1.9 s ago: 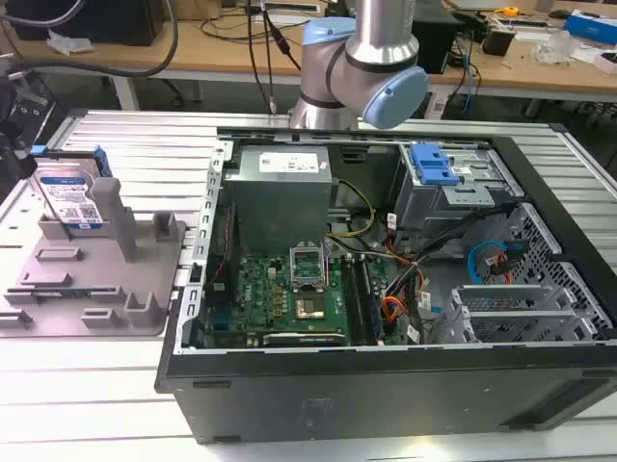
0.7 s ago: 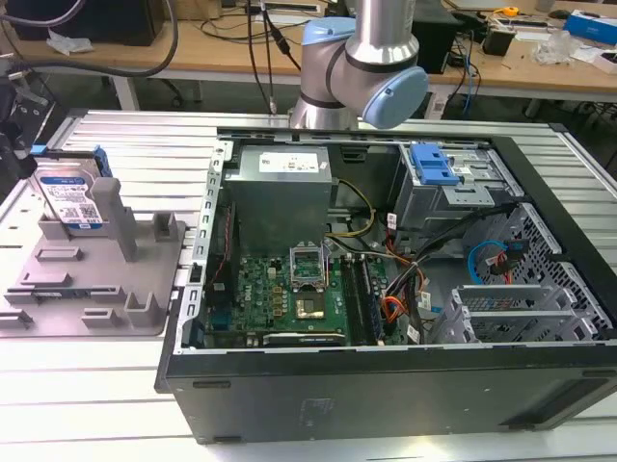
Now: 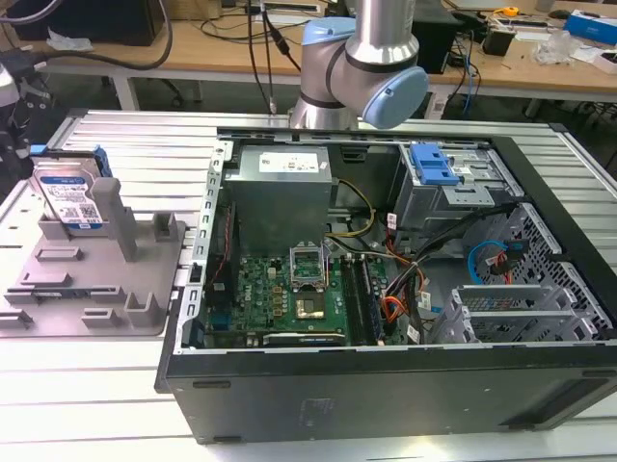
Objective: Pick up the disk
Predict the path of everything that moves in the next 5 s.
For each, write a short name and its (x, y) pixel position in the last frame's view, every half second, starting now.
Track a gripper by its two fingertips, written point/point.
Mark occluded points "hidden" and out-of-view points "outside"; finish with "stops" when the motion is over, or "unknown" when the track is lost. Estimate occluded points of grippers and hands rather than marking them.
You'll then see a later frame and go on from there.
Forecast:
black two-finger gripper: (21, 179)/(31, 170) (18, 181)/(29, 173) (15, 183)/(28, 176) (12, 184)/(28, 177) (8, 186)/(28, 179) (6, 188)/(28, 180) (6, 190)/(29, 180) (10, 192)/(33, 176) (14, 194)/(37, 171) stops

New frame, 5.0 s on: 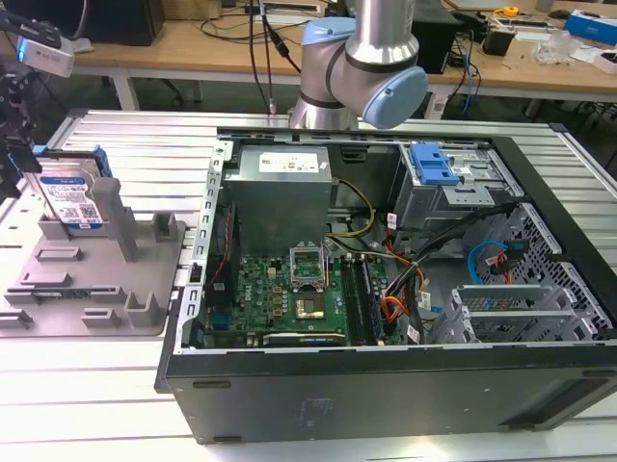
black two-finger gripper: (16, 197)/(37, 172) (14, 198)/(38, 170) (23, 185)/(45, 160) (31, 172)/(52, 149) (31, 162)/(52, 140) (20, 157)/(42, 135) (19, 157)/(41, 135) (19, 158)/(41, 135) (22, 159)/(43, 137) (24, 162)/(44, 139) (26, 165)/(45, 141)

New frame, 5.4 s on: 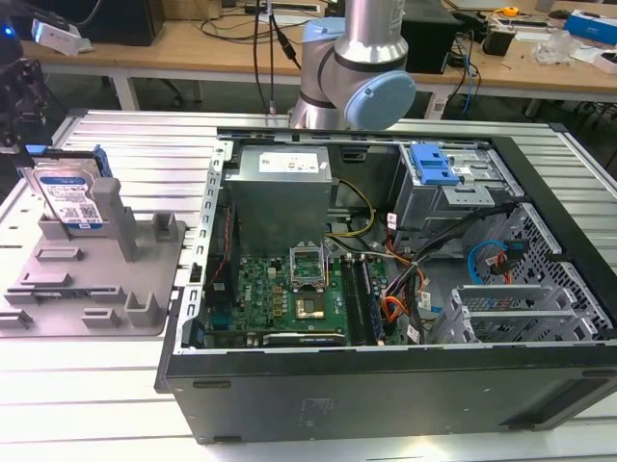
black two-finger gripper: (27, 167)/(46, 143) (28, 170)/(48, 146) (30, 172)/(49, 148) (32, 174)/(50, 150) (33, 177)/(51, 153) (34, 179)/(52, 155) (36, 181)/(53, 157) stops

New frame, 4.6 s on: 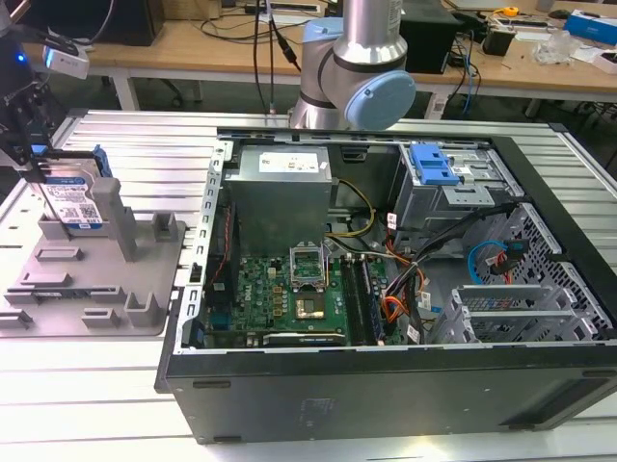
hard disk in blue caddy: (71, 192) (71, 192) (71, 192) (71, 192) (71, 192) (71, 190) (69, 188) (64, 175) (57, 162) (48, 139) (38, 115)
black two-finger gripper: (39, 183)/(55, 159) (39, 183)/(55, 159) (39, 183)/(55, 159) (39, 183)/(55, 159) (41, 182)/(51, 165) (41, 180)/(49, 167) (40, 178)/(47, 165) (30, 162)/(39, 149) (21, 146)/(30, 133) (9, 119)/(18, 106) (2, 102)/(11, 90)

